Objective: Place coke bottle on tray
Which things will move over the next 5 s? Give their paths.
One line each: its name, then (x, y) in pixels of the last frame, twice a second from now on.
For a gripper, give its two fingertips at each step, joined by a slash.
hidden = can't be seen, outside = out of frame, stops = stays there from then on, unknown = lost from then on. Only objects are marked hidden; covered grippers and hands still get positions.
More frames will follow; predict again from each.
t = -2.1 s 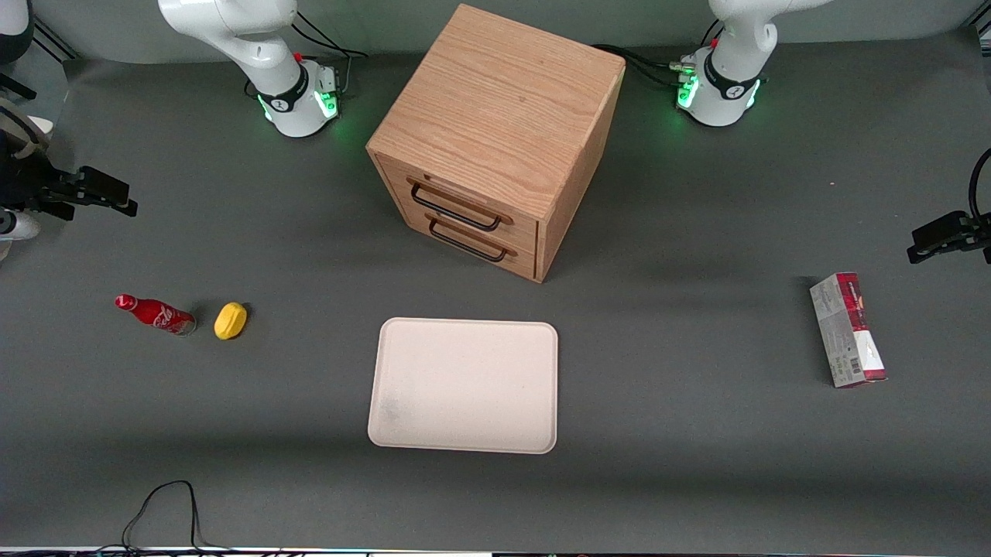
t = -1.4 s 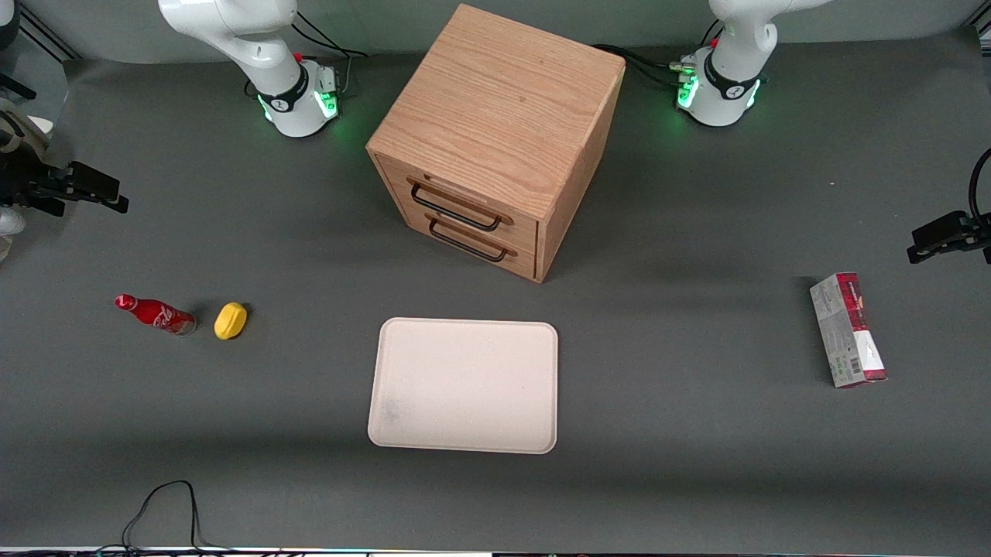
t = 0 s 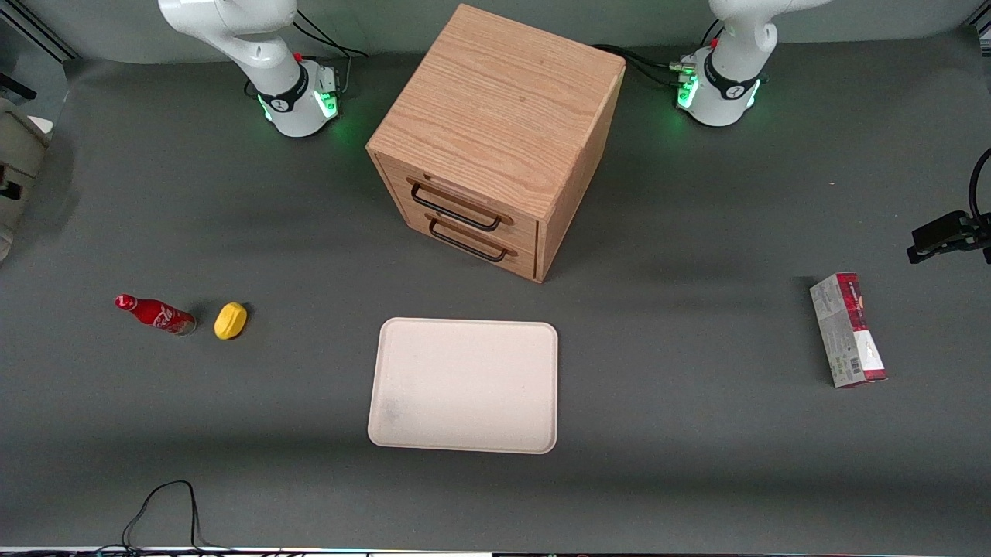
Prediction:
red coke bottle: (159, 316) (159, 316) (159, 316) (159, 316) (159, 316) (159, 316) (159, 316) (159, 315) (123, 285) (86, 256) (125, 278)
gripper: outside/(17, 195) outside/(4, 205) (5, 250)/(59, 244) (64, 285)/(112, 280) (89, 300)/(136, 295) (102, 306)/(148, 301) (116, 307)/(142, 304) (122, 307)/(137, 306) (108, 293)/(124, 292) (31, 248)/(49, 246) (26, 255)/(47, 256)

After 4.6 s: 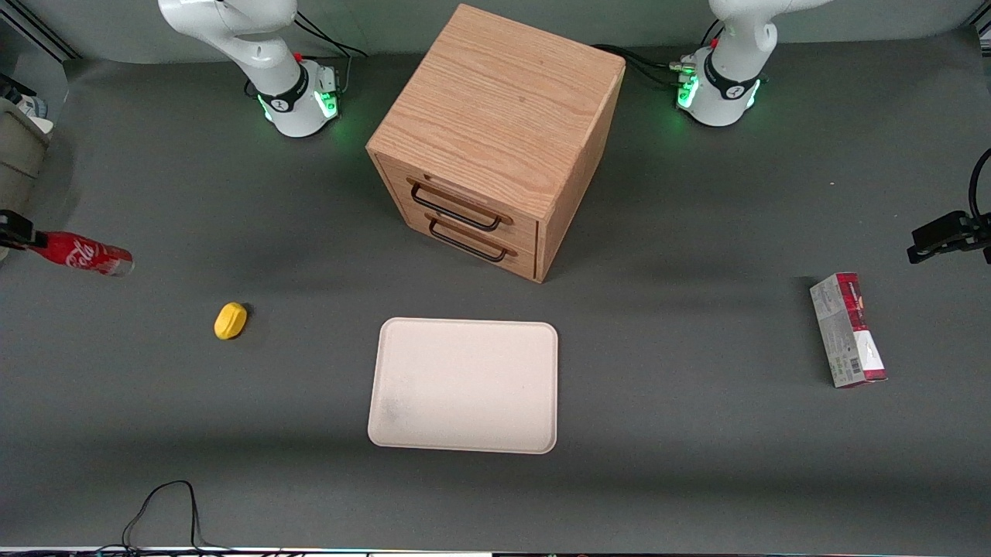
red coke bottle: (82, 252) (130, 281) (200, 321) (307, 379) (349, 399) (376, 410) (379, 402) stops
gripper: (23, 242)/(42, 240) (38, 262)/(58, 264) (171, 318)/(188, 323) (273, 370)/(287, 379) (323, 391)/(336, 400) (349, 397)/(362, 406) (356, 395)/(369, 404) (344, 388)/(378, 411) (341, 387)/(379, 413) (305, 362)/(348, 387) (190, 316)/(240, 328)

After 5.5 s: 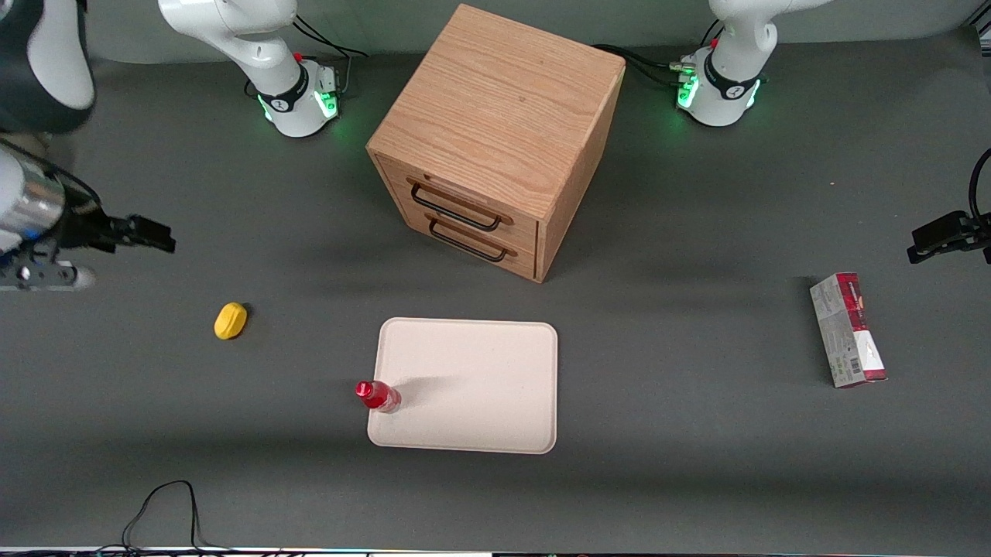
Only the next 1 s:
gripper: (113, 245)/(168, 245) (75, 214)/(134, 214) (82, 215)/(141, 214)

